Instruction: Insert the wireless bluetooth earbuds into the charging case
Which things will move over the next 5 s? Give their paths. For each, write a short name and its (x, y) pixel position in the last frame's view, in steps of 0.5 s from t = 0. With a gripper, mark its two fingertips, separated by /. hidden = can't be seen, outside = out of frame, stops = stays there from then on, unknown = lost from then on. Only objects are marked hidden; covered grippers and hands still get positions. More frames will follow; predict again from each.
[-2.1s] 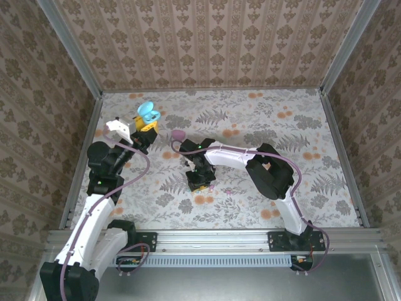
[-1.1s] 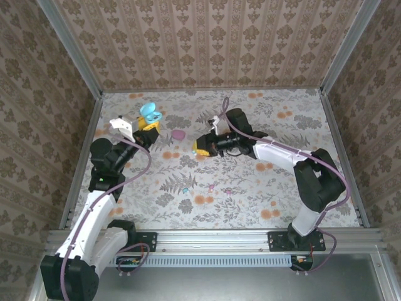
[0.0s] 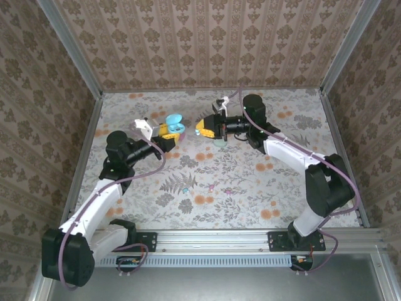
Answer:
blue charging case: (175, 124) (183, 127) (185, 126) (186, 125) stops
blue earbud: (197, 132) (197, 130) (192, 128) stops
robot's left gripper: (173, 128)/(178, 133) (181, 131)/(185, 137) (184, 129)/(187, 136) stops

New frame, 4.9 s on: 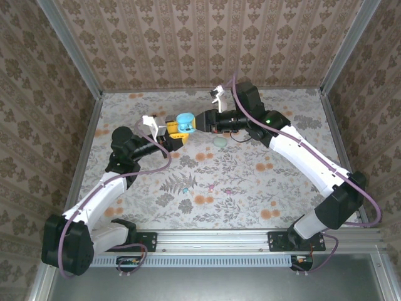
blue charging case: (186, 123) (187, 122) (187, 123) (187, 123) (188, 124) (188, 124) (176, 116) (155, 111) (150, 112) stops
blue earbud: (190, 126) (190, 125) (191, 126) (191, 126) (192, 127) (192, 127) (181, 120) (160, 114) (156, 114) stops
robot's left gripper: (184, 127)/(188, 133) (185, 126)/(188, 133) (186, 127)/(189, 134) (186, 127)/(189, 133) (186, 127)/(189, 134) (186, 128)/(189, 134) (180, 121)/(184, 127) (154, 115)/(160, 120) (150, 116)/(156, 121) stops
robot's right gripper: (192, 124)/(196, 125) (192, 123)/(195, 123) (191, 123)/(196, 123) (193, 123)/(196, 123) (193, 125)/(196, 124) (194, 123)/(198, 123) (205, 122)/(210, 123) (192, 162)/(198, 162) (181, 183)/(188, 179) (183, 191)/(189, 184) (185, 192)/(190, 186)

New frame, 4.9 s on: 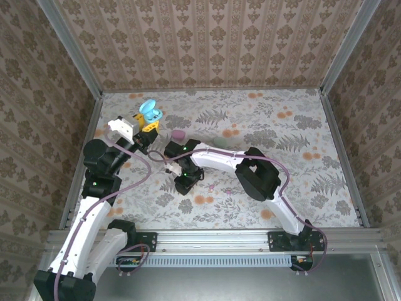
blue charging case: (150, 111) (151, 111) (154, 110) (155, 110) (156, 110) (156, 110) (157, 111) (158, 111) stops
blue earbud: (156, 114) (157, 114) (159, 113) (160, 112) (162, 113) (162, 113) (163, 113) (164, 113) stops
robot's left gripper: (149, 116)/(156, 120) (150, 116)/(157, 120) (152, 115)/(159, 120) (154, 115)/(160, 119) (154, 115)/(161, 120) (155, 115)/(161, 120) (155, 115)/(162, 120) (156, 115)/(162, 120) (158, 115)/(164, 120) stops
robot's right gripper: (184, 192)/(190, 186) (187, 189)/(191, 185) (211, 174)/(216, 172) (211, 171)/(217, 170) (209, 172)/(215, 171) (209, 171)/(217, 169) (211, 176)/(217, 172) (224, 172)/(229, 171) (232, 172)/(240, 172) (228, 174)/(234, 174) (220, 177)/(226, 177)

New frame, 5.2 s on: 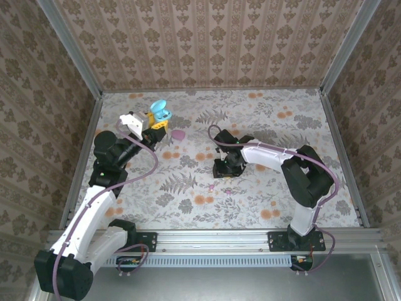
blue charging case: (160, 111) (160, 111) (160, 111) (160, 111) (160, 111) (164, 112) (178, 115) (191, 118) stops
robot's left gripper: (159, 115)/(166, 120) (159, 115)/(166, 120) (159, 115)/(166, 120) (159, 115)/(166, 120) (159, 115)/(166, 120) (162, 116)/(168, 121) (182, 123)/(186, 128) (193, 123)/(196, 129) stops
robot's right gripper: (217, 177)/(224, 176) (217, 170)/(225, 169) (217, 173)/(224, 172) (217, 176)/(224, 175) (219, 176)/(224, 176) (218, 168)/(222, 168) (206, 132)/(209, 133) (194, 121)/(196, 121) (191, 117)/(193, 117) (189, 120)/(192, 121) (189, 120)/(192, 121)

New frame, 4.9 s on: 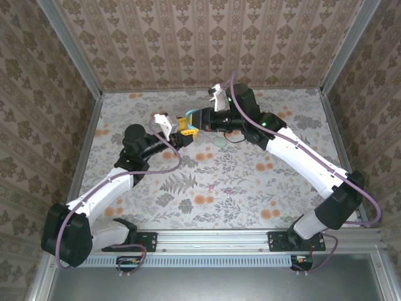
blue charging case: (194, 119) (194, 119) (194, 119) (194, 118) (195, 119) (196, 120) (197, 121) (197, 119) (196, 118) (196, 122) (197, 131)
robot's left gripper: (193, 123)/(197, 129) (193, 122)/(197, 129) (192, 122)/(196, 128) (192, 122)/(196, 128) (193, 124)/(197, 130) (195, 125)/(198, 132) (194, 122)/(198, 128) (194, 118)/(198, 125) (194, 117)/(198, 124) (194, 117)/(198, 125) (176, 116)/(191, 131)
robot's right gripper: (189, 121)/(192, 121) (188, 119)/(193, 120) (188, 119)/(194, 120) (191, 115)/(197, 116) (203, 99)/(211, 100) (195, 107)/(204, 108) (199, 115)/(207, 119) (196, 112)/(200, 120) (196, 113)/(198, 120) (196, 115)/(197, 119) (199, 115)/(202, 119)

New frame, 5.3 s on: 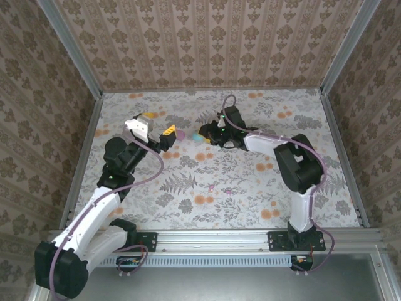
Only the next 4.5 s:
blue charging case: (198, 137) (185, 145) (189, 141) (202, 135) (208, 133) (209, 133) (209, 133) (209, 133) hidden hidden
robot's left gripper: (154, 115)/(174, 126) (152, 116)/(172, 126) (152, 115)/(172, 125) (154, 115)/(174, 125) (154, 114)/(173, 125) (133, 121)/(154, 124) (127, 123)/(149, 125) stops
robot's right gripper: (198, 133)/(201, 137) (184, 143)/(187, 145) (186, 141)/(190, 143) (206, 128)/(211, 132) (210, 126)/(220, 130) (178, 133)/(187, 126) (179, 139)/(185, 129) (174, 139)/(180, 128) (177, 144)/(181, 134) (180, 149)/(183, 143)

